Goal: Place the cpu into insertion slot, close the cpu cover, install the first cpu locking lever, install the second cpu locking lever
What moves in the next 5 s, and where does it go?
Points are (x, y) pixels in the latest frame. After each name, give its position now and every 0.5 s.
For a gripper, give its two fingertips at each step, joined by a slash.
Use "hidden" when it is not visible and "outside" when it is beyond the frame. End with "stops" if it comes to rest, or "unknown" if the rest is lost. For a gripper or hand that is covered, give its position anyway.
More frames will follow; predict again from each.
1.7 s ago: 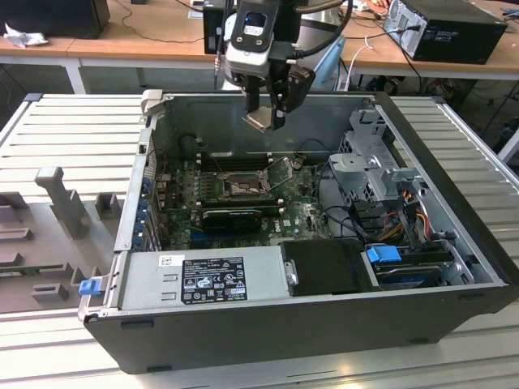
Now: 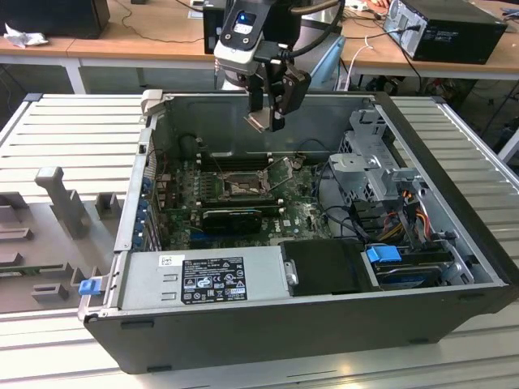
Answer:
silver square CPU: (263, 120) (263, 120) (264, 120) (264, 121) (265, 121) (265, 121) (265, 123) (265, 124) (266, 126) (266, 127) (265, 130)
gripper: (275, 131)/(258, 115) (275, 131)/(258, 116) (275, 131)/(259, 116) (274, 132)/(260, 116) (274, 133)/(261, 116) (274, 133)/(262, 116) (274, 135)/(262, 118) (273, 135)/(262, 118) (273, 137)/(264, 119) (272, 140)/(264, 122) (271, 143)/(263, 126)

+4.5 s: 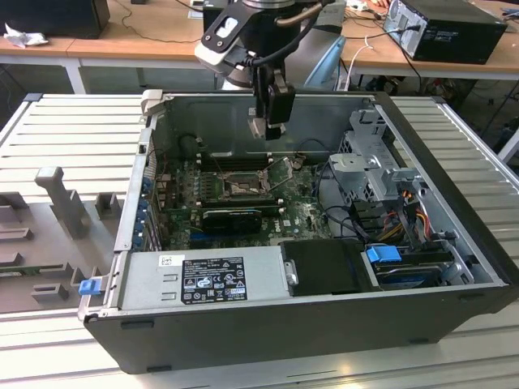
silver square CPU: (266, 127) (265, 130) (264, 134) (264, 137) (263, 139) (263, 141) (261, 147) (259, 152) (258, 156) (258, 158) (257, 162)
gripper: (272, 140)/(264, 122) (271, 143)/(263, 126) (269, 146)/(262, 129) (269, 149)/(261, 131) (269, 151)/(261, 133) (268, 153)/(261, 135) (267, 158)/(260, 140) (264, 163)/(258, 145) (263, 167)/(258, 149) (262, 170)/(258, 152) (261, 175)/(258, 156)

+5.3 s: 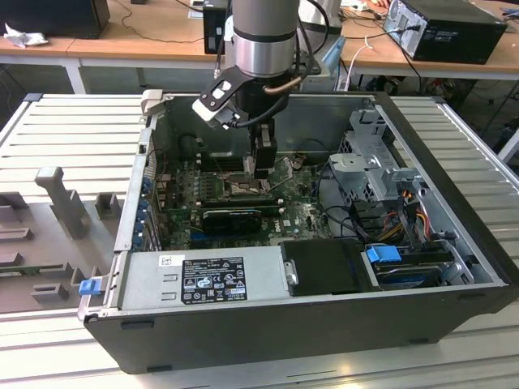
silver square CPU: (257, 165) (257, 169) (255, 173) (252, 177) (251, 177) (250, 176) (249, 176) (248, 177) (247, 178) stops
gripper: (261, 177)/(258, 159) (260, 184)/(257, 166) (258, 185)/(256, 167) (255, 189)/(252, 171) (252, 192)/(250, 174) (251, 187)/(249, 169) (251, 188)/(248, 171) (248, 190)/(246, 173) stops

